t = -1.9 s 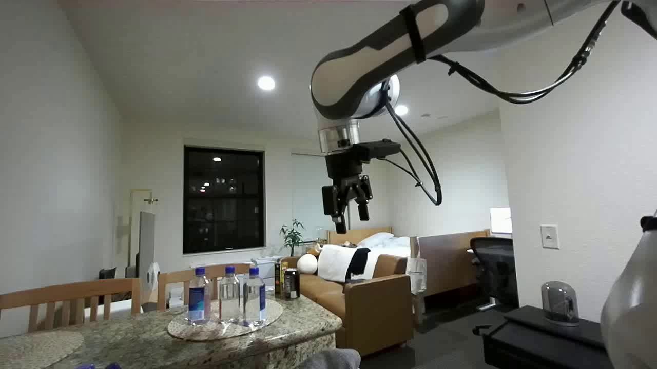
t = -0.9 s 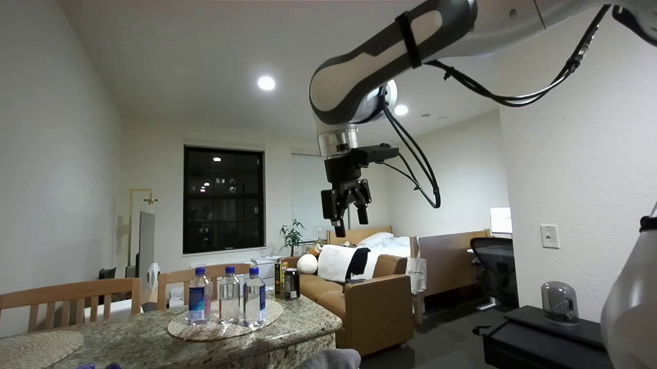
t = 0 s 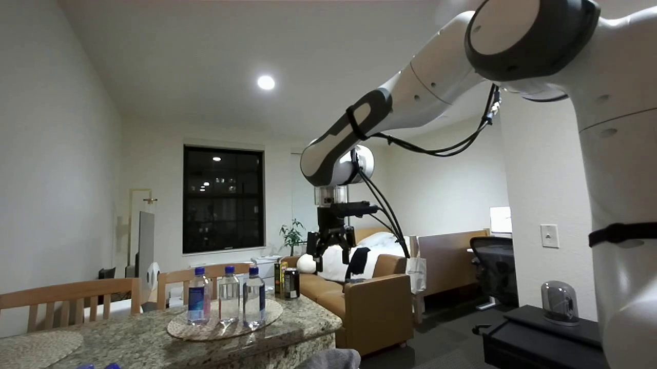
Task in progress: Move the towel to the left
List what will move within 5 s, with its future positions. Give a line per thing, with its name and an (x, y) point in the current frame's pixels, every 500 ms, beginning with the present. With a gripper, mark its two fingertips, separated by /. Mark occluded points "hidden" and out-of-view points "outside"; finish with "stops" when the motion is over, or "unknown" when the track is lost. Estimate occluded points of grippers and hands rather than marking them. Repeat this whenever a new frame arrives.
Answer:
gripper: (345, 264)/(321, 271) (344, 265)/(319, 272) (350, 280)/(324, 287) (355, 307)/(327, 314) (350, 319)/(323, 327) (352, 324)/(325, 332) (354, 336)/(328, 346) (352, 347)/(328, 360) (349, 354)/(327, 368) (343, 359)/outside outside

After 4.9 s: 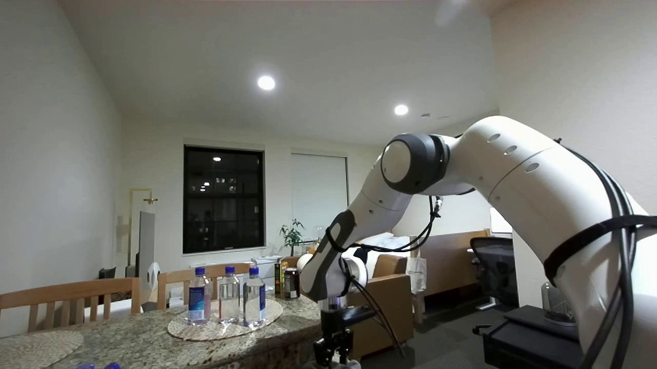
gray towel: (337, 367) (337, 367) (337, 366) (329, 361) (309, 355) (305, 358) hidden hidden hidden hidden hidden
gripper: outside outside outside (336, 350)/(333, 352) (322, 338)/(318, 340) (316, 350)/(311, 352) outside outside outside outside outside

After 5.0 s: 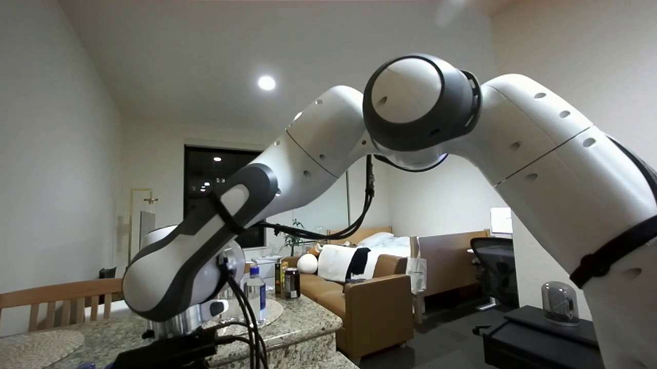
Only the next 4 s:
gripper: outside outside outside outside outside (205, 348)/(149, 365) (212, 332)/(156, 352) (228, 329)/(175, 349) (227, 330)/(174, 350)

